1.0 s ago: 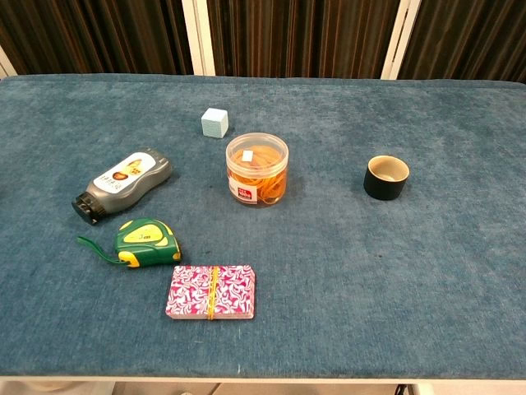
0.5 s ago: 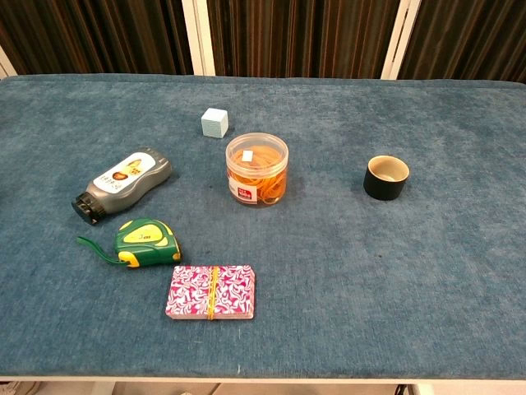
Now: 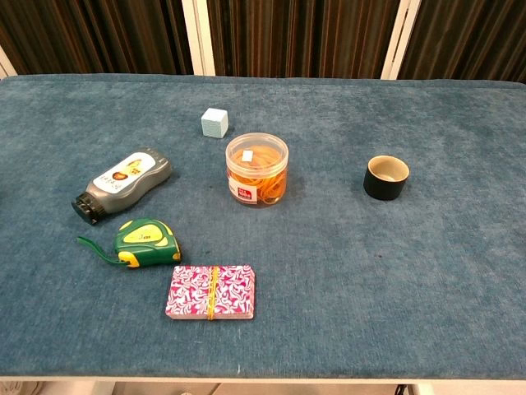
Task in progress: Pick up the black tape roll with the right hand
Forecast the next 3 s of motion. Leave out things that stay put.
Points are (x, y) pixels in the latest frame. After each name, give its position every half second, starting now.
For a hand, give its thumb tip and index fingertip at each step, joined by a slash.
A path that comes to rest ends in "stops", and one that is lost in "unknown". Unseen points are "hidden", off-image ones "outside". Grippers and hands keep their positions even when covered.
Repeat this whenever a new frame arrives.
black tape roll with tan interior: (386, 178) (386, 178) (386, 178) (386, 178) (384, 177) (385, 151) (427, 5)
silver and black robot hand: outside (478, 177)/(455, 114) (415, 191)/(389, 133) (394, 197)/(373, 149) (376, 198)/(362, 167) (374, 171)/(365, 142) (410, 21)/(398, 0)

